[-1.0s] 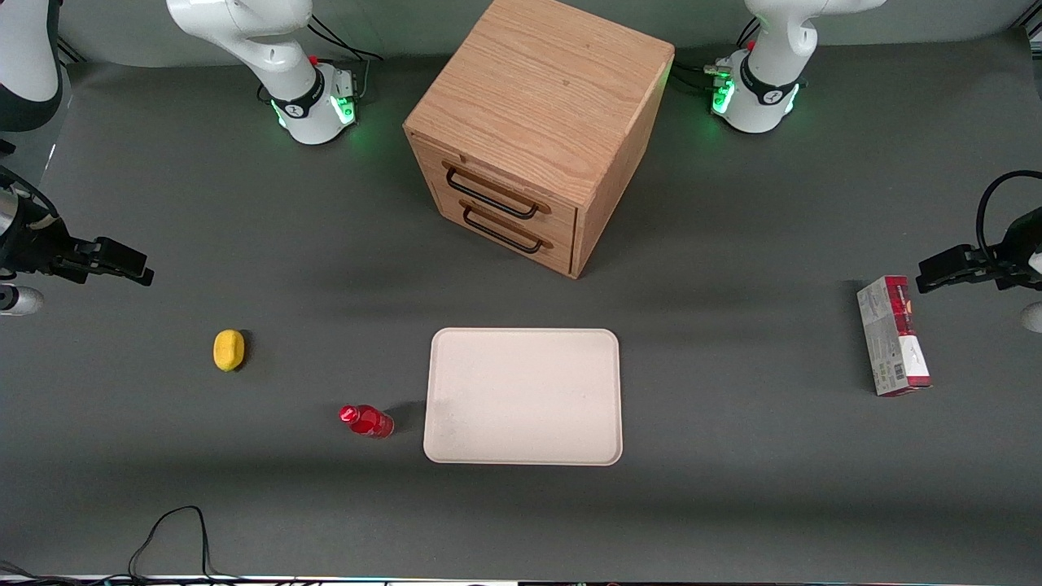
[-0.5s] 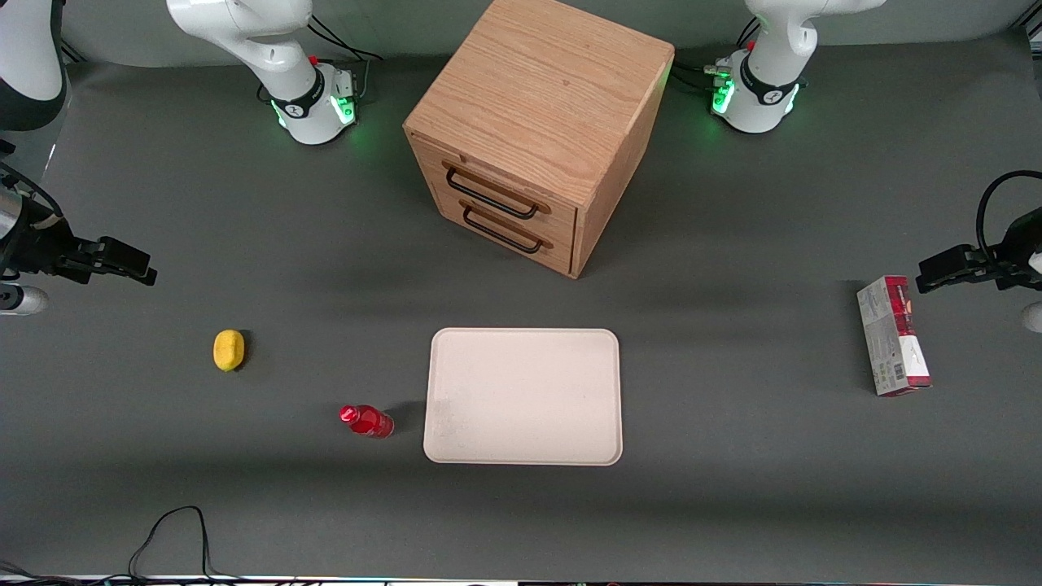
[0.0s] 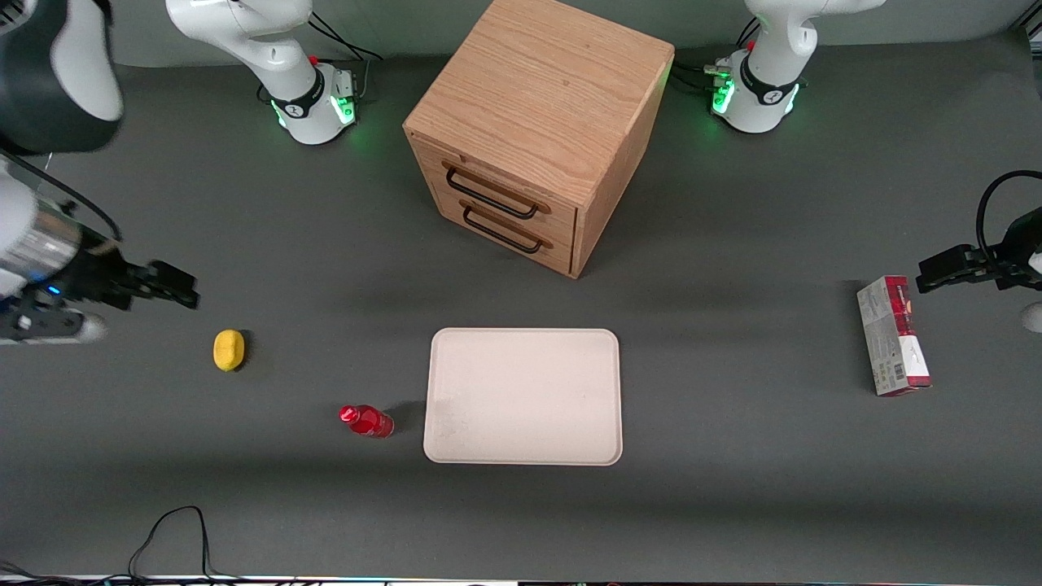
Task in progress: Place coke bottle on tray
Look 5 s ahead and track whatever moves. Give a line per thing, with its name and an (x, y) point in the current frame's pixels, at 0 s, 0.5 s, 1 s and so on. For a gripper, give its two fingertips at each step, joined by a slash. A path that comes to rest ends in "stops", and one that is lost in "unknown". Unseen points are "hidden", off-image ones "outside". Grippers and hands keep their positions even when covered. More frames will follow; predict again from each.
red coke bottle: (368, 422) (368, 422) (368, 422) (368, 422) (368, 422) (368, 422) (370, 422) (364, 427) (322, 394) (297, 357) (374, 347)
gripper: (135, 306)/(197, 304) (280, 366)/(342, 363) (285, 406)/(345, 404) (301, 414)/(358, 410) (329, 418)/(380, 414) (330, 420)/(379, 416) (349, 419)/(370, 417) (346, 422)/(364, 420) (297, 392)/(318, 390) (255, 338)/(279, 335) (354, 327)/(377, 320)

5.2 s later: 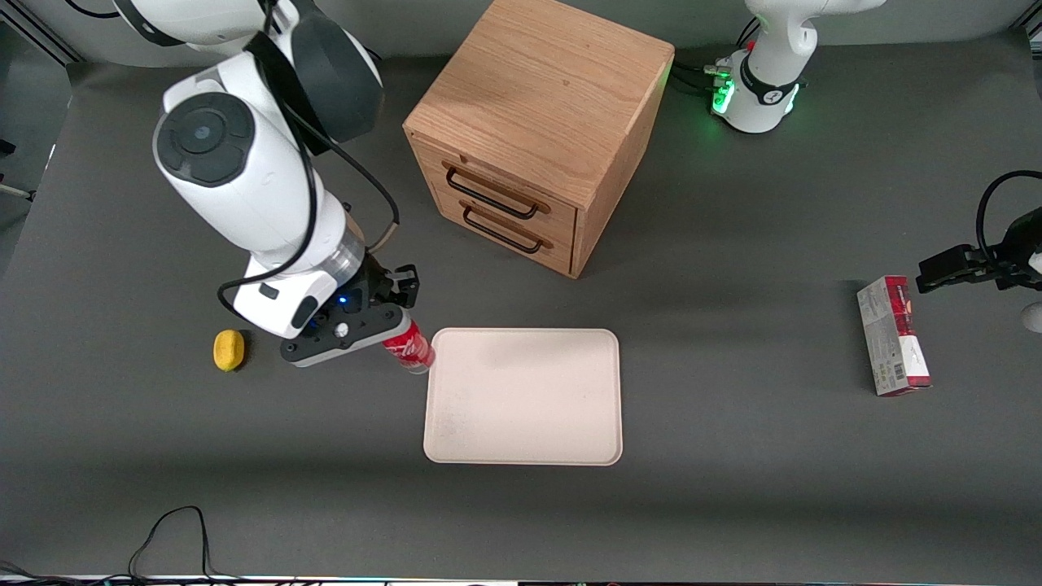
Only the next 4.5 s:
red coke bottle: (407, 345) (428, 383) (443, 407) stops
gripper: (378, 326)/(401, 319) (411, 382)/(431, 375) (429, 404)/(447, 398) (430, 405)/(450, 399) (413, 413)/(463, 397) (359, 361)/(419, 344) (212, 318)/(277, 310) (114, 294)/(177, 287) (101, 285)/(164, 279) (94, 284)/(157, 279)

